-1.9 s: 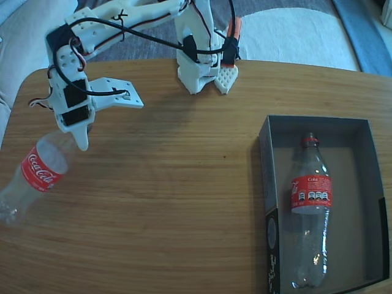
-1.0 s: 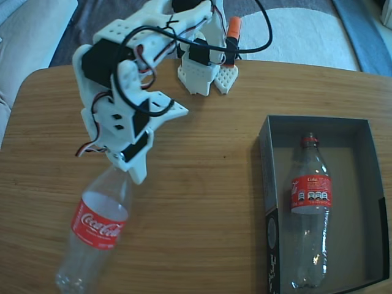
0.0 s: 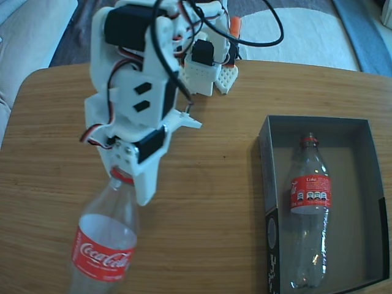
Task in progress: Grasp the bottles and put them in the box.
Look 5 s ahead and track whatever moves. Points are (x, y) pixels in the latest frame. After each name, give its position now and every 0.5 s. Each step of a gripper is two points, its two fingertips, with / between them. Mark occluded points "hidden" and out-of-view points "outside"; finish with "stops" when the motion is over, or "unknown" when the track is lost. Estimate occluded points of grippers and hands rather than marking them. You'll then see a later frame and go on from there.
clear plastic Coca-Cola bottle: (102, 260) (158, 281) (233, 292) (286, 258) (340, 224) (381, 197) (372, 196) (364, 196) (358, 198) (354, 201) (354, 204)
gripper: (120, 188)/(136, 199) (168, 197)/(189, 207) (232, 201)/(258, 208) (312, 185)/(337, 185) (377, 139)/outside (369, 128)/(386, 127) (367, 128)/(383, 127) (357, 131)/(373, 131) (349, 134)/(365, 135) (350, 139)/(367, 140) (350, 142)/(366, 144)

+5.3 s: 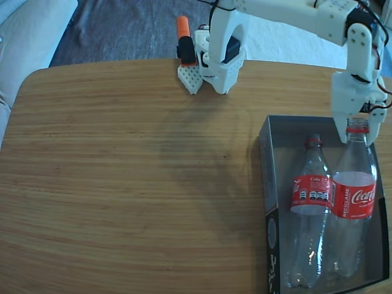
clear plastic Coca-Cola bottle: (352, 205) (346, 206) (342, 209) (341, 210) (339, 211) (336, 213) (337, 214) (338, 214) stops
clear plastic Coca-Cola bottle: (309, 213) (304, 212) (302, 209) (301, 208) (299, 208) (298, 207) (298, 207) (300, 207) stops
gripper: (348, 143)/(364, 144) (345, 143)/(360, 144) (342, 146)/(357, 148) (342, 146)/(357, 148) (339, 148)/(366, 153) (308, 176)/(336, 188) (206, 187)/(208, 189) (179, 152)/(179, 154) (201, 146)/(201, 147) (209, 144)/(209, 144) (208, 139)/(208, 139)

